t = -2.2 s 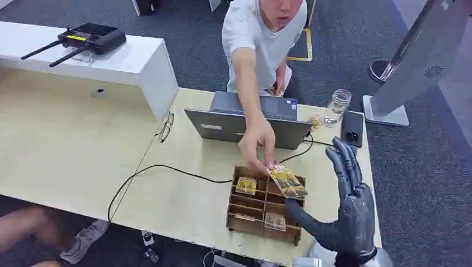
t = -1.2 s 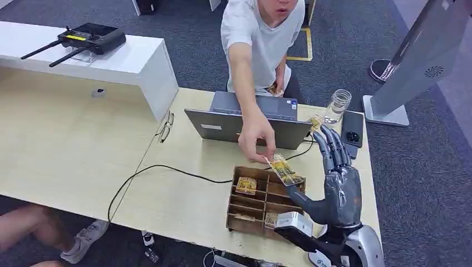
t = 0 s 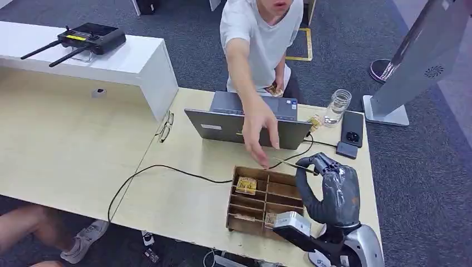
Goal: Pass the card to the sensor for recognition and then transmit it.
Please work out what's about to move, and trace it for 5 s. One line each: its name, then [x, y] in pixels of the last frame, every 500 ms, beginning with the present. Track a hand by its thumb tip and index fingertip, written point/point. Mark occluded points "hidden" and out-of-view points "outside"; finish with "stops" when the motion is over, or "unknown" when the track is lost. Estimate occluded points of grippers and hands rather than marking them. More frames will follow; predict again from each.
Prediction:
yellow picture card: [294, 165] [293, 177] [311, 208] [332, 239] [332, 249] [331, 254] [335, 256] [345, 255] [346, 255] [344, 253] [338, 250]
robot hand: [300, 169]/[298, 163] [301, 180]/[300, 172] [322, 212]/[321, 202] [343, 243]/[343, 233] [341, 252]/[342, 243] [339, 258]/[343, 249] [342, 260]/[350, 252] [352, 259]/[360, 253] [352, 259]/[360, 252] [349, 256]/[356, 248] [344, 252]/[350, 243]
human hand on the left: [277, 148]/[267, 165] [274, 81]/[270, 91] [271, 65]/[274, 73] [271, 75]/[274, 87] [276, 77]/[279, 87] [278, 81]/[281, 89] [278, 83]/[280, 91] stops

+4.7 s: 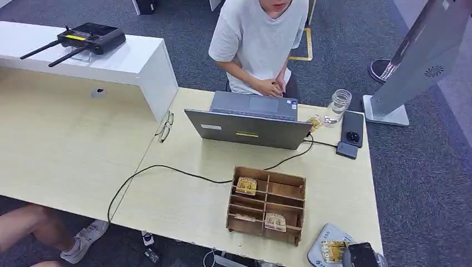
yellow picture card: [343, 252] [334, 248] [332, 246] [336, 232] [334, 210] [329, 186] [323, 162] [316, 141] [305, 118] [284, 84] hidden
robot hand: [347, 255]/[354, 247] [341, 250]/[348, 241] [339, 248]/[345, 239] [341, 235]/[346, 225] [340, 214]/[343, 204] [337, 192]/[338, 182] [330, 167]/[331, 157] [321, 145]/[324, 134] [307, 141]/[325, 115] [294, 154]/[330, 104] [308, 186]/[336, 124]
human hand on the left: [279, 84]/[282, 93] [281, 85]/[284, 93] [281, 77]/[287, 88] [282, 73]/[286, 80] [280, 63]/[284, 69] [279, 50]/[283, 57] [282, 65]/[278, 79] [291, 101]/[286, 119] [292, 111]/[298, 123] [282, 73]/[283, 83] [275, 69]/[273, 78]
human hand on the right: [274, 82]/[277, 94] [278, 81]/[280, 93] [291, 72]/[296, 81] [296, 52]/[302, 55] [289, 47]/[295, 52] [280, 45]/[286, 55] [274, 53]/[278, 64] [273, 65]/[274, 76] [276, 71]/[275, 82] [277, 70]/[275, 82] [272, 74]/[270, 86]

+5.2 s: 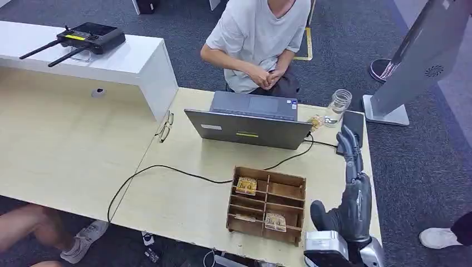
robot hand: [316, 203]/[339, 134] [324, 248]/[332, 165] [331, 261]/[331, 181] [330, 266]/[329, 189] [316, 263]/[329, 191] [285, 254]/[328, 191] [280, 250]/[322, 193] [276, 248]/[313, 192] [271, 246]/[301, 191] [268, 243]/[289, 190] [268, 243]/[283, 192]
human hand on the left: [271, 76]/[269, 86] [263, 80]/[263, 89] [266, 76]/[264, 87] [272, 76]/[271, 89] [273, 78]/[273, 91] [274, 78]/[274, 91] [271, 77]/[272, 89] [270, 77]/[271, 90] [270, 76]/[271, 90] [267, 79]/[267, 93] [261, 85]/[261, 96]

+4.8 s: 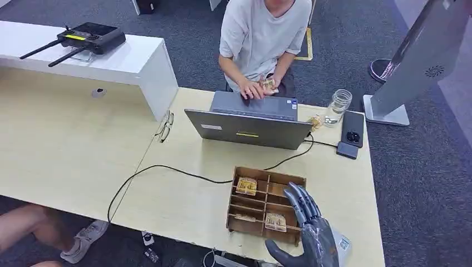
pale picture card: [275, 223] [275, 223] [275, 223] [275, 223] [275, 223] [275, 223] [276, 223] [275, 224] [271, 220] [275, 213] [281, 203]
robot hand: [268, 242]/[285, 190] [268, 243]/[280, 194] [268, 245]/[275, 198] [275, 250]/[276, 206] [278, 249]/[277, 207] [280, 243]/[278, 216] [282, 237]/[280, 226] [281, 232]/[280, 223] [279, 229]/[275, 221] [283, 225]/[280, 217] [290, 218]/[288, 210]
human hand on the left: [260, 86]/[260, 98] [261, 83]/[261, 93] [262, 80]/[262, 88] outside outside outside outside outside outside [263, 75]/[261, 82] [264, 63]/[265, 72]

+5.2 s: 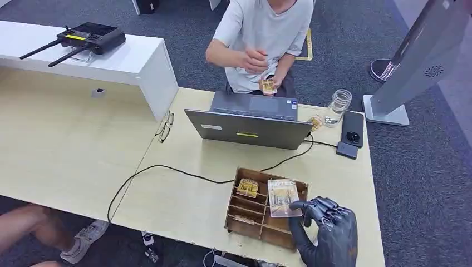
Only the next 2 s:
pale picture card: [284, 198] [287, 176] [285, 157] [279, 132] [274, 106]
robot hand: [294, 215]/[291, 206] [295, 192]/[294, 182] [293, 171]/[291, 162] [280, 168]/[291, 146] [268, 174]/[294, 134]
human hand on the left: [265, 55]/[267, 65] [271, 92]/[274, 113] [276, 127]/[273, 141] [273, 122]/[266, 131] [266, 100]/[261, 108]

